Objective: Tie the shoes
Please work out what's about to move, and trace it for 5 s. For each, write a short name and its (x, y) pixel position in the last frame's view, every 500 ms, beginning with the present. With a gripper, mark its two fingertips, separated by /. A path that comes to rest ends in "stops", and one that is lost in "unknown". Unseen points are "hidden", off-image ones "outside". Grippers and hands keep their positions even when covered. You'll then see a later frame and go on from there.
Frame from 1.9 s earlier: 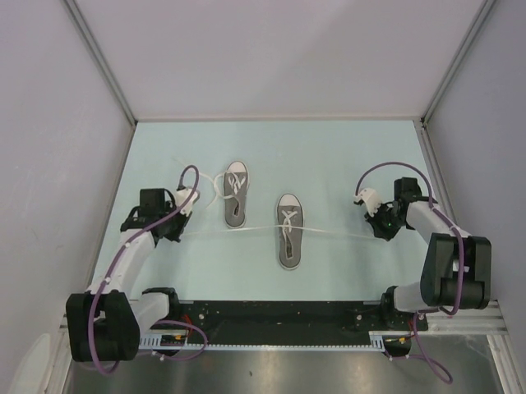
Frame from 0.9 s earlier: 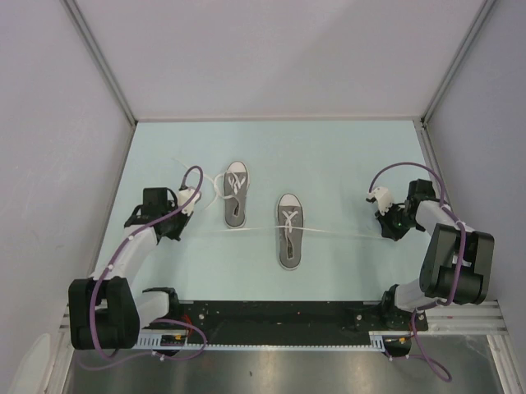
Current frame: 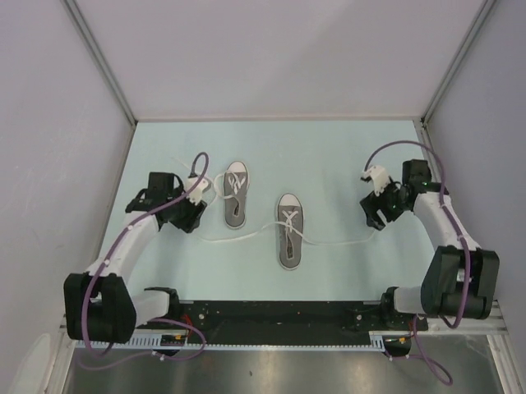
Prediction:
robot's left gripper: (187, 215)/(198, 224) (190, 176)/(210, 200) (246, 219)/(248, 232) (253, 225)/(254, 236) (254, 234)/(254, 234) (273, 219)/(273, 219) (283, 219)/(283, 219) (285, 219)/(285, 219) (285, 220)/(285, 220) (295, 224)/(295, 224) (296, 225)/(296, 225)
robot's right gripper: (368, 223)/(383, 209) (357, 195)/(377, 175) (346, 220)/(361, 202) (352, 222)/(368, 206) (357, 223)/(373, 208) (357, 234)/(370, 219) (351, 239)/(355, 230) (355, 242)/(358, 235) (354, 231)/(354, 231) (344, 207)/(344, 207) (303, 176)/(303, 176)

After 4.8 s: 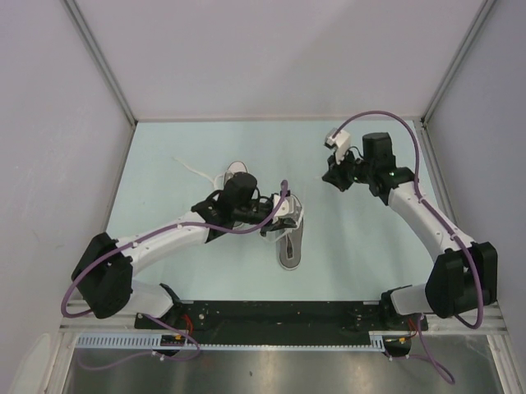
white shoelace: (292, 223) (285, 222) (284, 226) stops
robot's left gripper: (296, 225)/(296, 225) (296, 226)/(296, 226) (294, 229)/(294, 229) (292, 223)/(292, 223) (288, 218)/(288, 218) (289, 218)/(289, 218) (289, 218)/(289, 218) (283, 217)/(283, 227) (250, 224)/(250, 238) (249, 238)/(248, 243) (253, 234)/(253, 234)
robot's right gripper: (323, 178)/(323, 178) (268, 196)/(268, 196) (258, 211)/(259, 211) (281, 198)/(287, 186) (294, 212)/(300, 204) (289, 218)/(293, 214) (287, 218)/(290, 215) (291, 216)/(291, 216) stops

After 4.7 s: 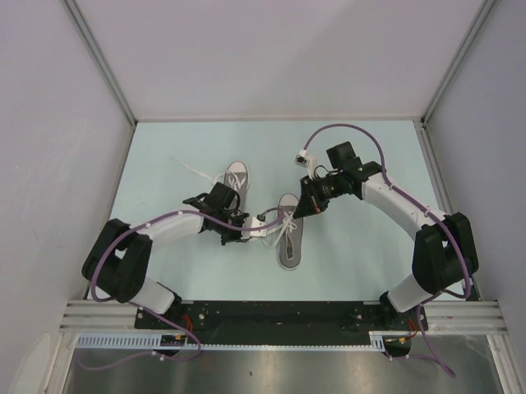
robot's left gripper: (247, 241)/(247, 241) (269, 243)/(269, 243) (319, 237)/(319, 237) (319, 225)/(319, 225) (317, 221)/(319, 229) (262, 206)/(266, 219) (272, 211)/(276, 222) (282, 217)/(282, 217) (280, 213)/(280, 213) stops
robot's right gripper: (294, 217)/(294, 217) (292, 213)/(292, 213) (291, 212)/(291, 212) (291, 212)/(291, 212) (290, 213)/(290, 213) (282, 219)/(282, 219) (281, 218)/(281, 218) (282, 217)/(282, 217) (294, 226)/(297, 222) (295, 245)/(298, 240) (295, 243)/(295, 243)

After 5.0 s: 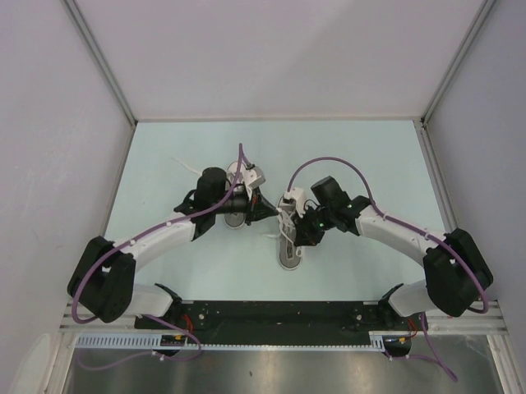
robot's left gripper: (278, 211)/(278, 211) (268, 219)/(268, 219) (261, 231)/(261, 231) (262, 232)/(264, 234) (264, 216)/(267, 226) (287, 223)/(288, 234) (291, 232)/(291, 232) (291, 228)/(291, 228) (291, 229)/(291, 229) (287, 229)/(287, 234) (286, 212)/(287, 218)
robot's right gripper: (295, 244)/(295, 244) (299, 237)/(299, 237) (298, 237)/(298, 237) (296, 236)/(296, 236) (296, 235)/(296, 235) (294, 234)/(294, 234) (292, 233)/(292, 233) (298, 235)/(300, 233) (294, 232)/(294, 232) (294, 235)/(294, 235) (297, 239)/(297, 239)

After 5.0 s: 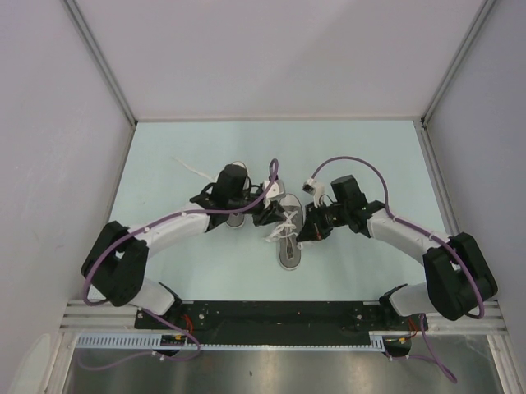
robot's left gripper: (285, 212)/(286, 218) (290, 218)/(290, 224) (290, 224)/(290, 226) (293, 223)/(293, 223) (294, 221)/(294, 221) (292, 220)/(292, 220) (281, 204)/(282, 208) (284, 213)/(285, 215) (288, 215)/(289, 219) stops
robot's right gripper: (297, 239)/(297, 239) (297, 238)/(297, 238) (297, 238)/(297, 238) (296, 237)/(296, 237) (294, 231)/(294, 231) (290, 224)/(290, 224) stops

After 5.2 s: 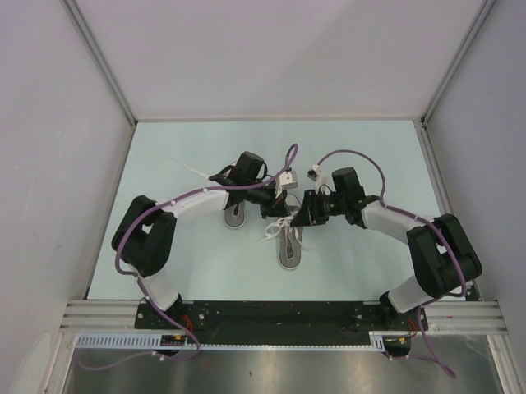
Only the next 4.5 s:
robot's right gripper: (291, 224)/(294, 223) (301, 216)/(304, 215) (298, 215)/(301, 214) (296, 216)/(299, 215) (294, 217)/(295, 216) stops

